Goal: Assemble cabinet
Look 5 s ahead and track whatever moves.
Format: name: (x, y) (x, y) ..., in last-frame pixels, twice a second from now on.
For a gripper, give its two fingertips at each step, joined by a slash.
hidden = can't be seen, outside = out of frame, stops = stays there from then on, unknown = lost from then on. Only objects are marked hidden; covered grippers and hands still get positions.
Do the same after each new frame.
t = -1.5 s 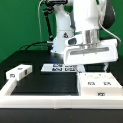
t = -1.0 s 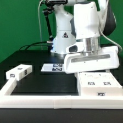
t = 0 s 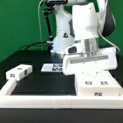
white two-door cabinet body: (96, 85) (96, 82) (95, 80) (95, 78) (96, 78) (97, 78) (97, 80) stops
gripper: (89, 84)/(94, 84) (89, 81)/(89, 81) (90, 68)/(90, 68) (92, 62)/(92, 62) (93, 57)/(93, 57) (95, 54)/(95, 54) (96, 52)/(96, 52) (78, 58)/(88, 56) (40, 60)/(61, 58) (33, 59)/(55, 58) (18, 60)/(38, 59)

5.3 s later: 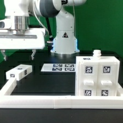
white rectangular cabinet top: (19, 72) (19, 72) (19, 72) (19, 72) (19, 72) (20, 72) (30, 65) (45, 53) (59, 46) (62, 45) (71, 43)
gripper: (7, 60)/(28, 60) (8, 60)/(28, 61) (9, 63)/(25, 64) (10, 66)/(26, 68) (10, 70)/(26, 72) (12, 72)/(26, 74) (20, 69)/(32, 71) (39, 54)/(53, 54) (52, 47)/(68, 47) (53, 48)/(68, 48) (65, 44)/(83, 43)

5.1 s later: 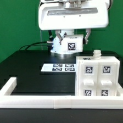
white two-door cabinet body: (97, 80) (97, 80) (97, 80) (97, 79) (97, 80) (98, 80) (96, 80) (97, 80) (98, 80) (98, 80) (101, 80)
white rectangular cabinet top: (73, 43) (85, 44) (97, 45) (98, 48) (98, 50) (99, 50) (96, 50) (97, 50) (98, 50) (96, 51) (100, 51)
gripper: (64, 44)/(82, 44) (71, 44)/(90, 43) (89, 46)/(108, 46) (88, 50)/(106, 50) (88, 52)/(107, 51) (89, 52)/(107, 51) (85, 52)/(104, 51) (88, 53)/(107, 51) (88, 52)/(107, 51) (89, 53)/(107, 51) (94, 53)/(109, 51)

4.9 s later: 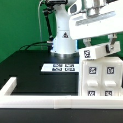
white rectangular cabinet top: (100, 51) (101, 51) (102, 51) (102, 51) stops
gripper: (93, 53)/(108, 51) (96, 53)/(107, 51) (101, 52)/(103, 52) (103, 52)/(99, 53) (104, 51)/(99, 53) (108, 41)/(103, 41) (102, 41)/(108, 39) (97, 43)/(115, 37) (90, 43)/(118, 37) (89, 44)/(116, 38) (91, 46)/(111, 42)

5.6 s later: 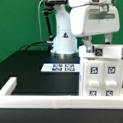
gripper: (92, 52)/(106, 48) (93, 51)/(104, 49) (92, 51)/(108, 49) (91, 51)/(110, 50) (91, 51)/(111, 50) (95, 50)/(109, 50) (98, 50)/(106, 50) (102, 49)/(102, 51) (101, 48)/(103, 49) (102, 44)/(105, 43) (98, 43)/(111, 41)

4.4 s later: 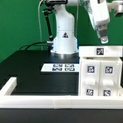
gripper: (102, 43)/(105, 43) (99, 43)/(109, 42) (93, 44)/(116, 40) (89, 44)/(117, 39) (89, 45)/(115, 40) (93, 45)/(109, 41) (96, 47)/(103, 44) (98, 54)/(102, 49) (97, 53)/(101, 50) (93, 53)/(104, 51) (91, 53)/(109, 51)

